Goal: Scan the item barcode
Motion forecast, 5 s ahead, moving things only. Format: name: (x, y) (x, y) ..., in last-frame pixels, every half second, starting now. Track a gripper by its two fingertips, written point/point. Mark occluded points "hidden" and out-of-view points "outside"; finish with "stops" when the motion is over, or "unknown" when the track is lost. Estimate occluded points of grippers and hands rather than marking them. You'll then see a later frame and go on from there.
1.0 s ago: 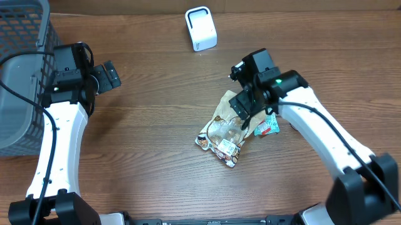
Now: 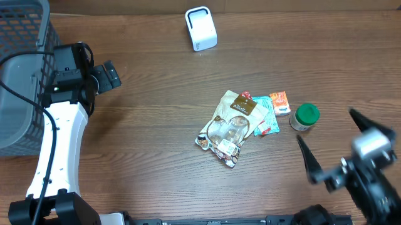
robot's left gripper: (81, 85)/(111, 73) (81, 85)/(111, 73) (81, 85)/(111, 73) (81, 85)/(111, 73) (81, 85)/(111, 73) (81, 85)/(111, 73) (81, 85)/(112, 73) (47, 80)/(86, 64) (51, 106)/(91, 90) (73, 153)/(108, 139) (64, 127)/(103, 119)
robot's right gripper: (299, 137)/(348, 112) (291, 133)/(338, 114) (291, 128)/(331, 115) (277, 127)/(310, 119) (273, 131)/(305, 124) stops

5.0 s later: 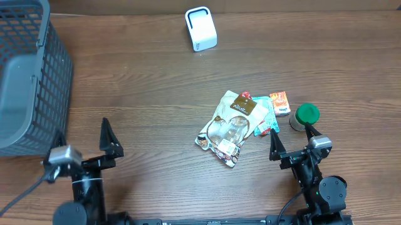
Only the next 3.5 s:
robot's left gripper: (64, 127)/(103, 119) (84, 125)/(118, 121) (103, 134)/(134, 130) stops

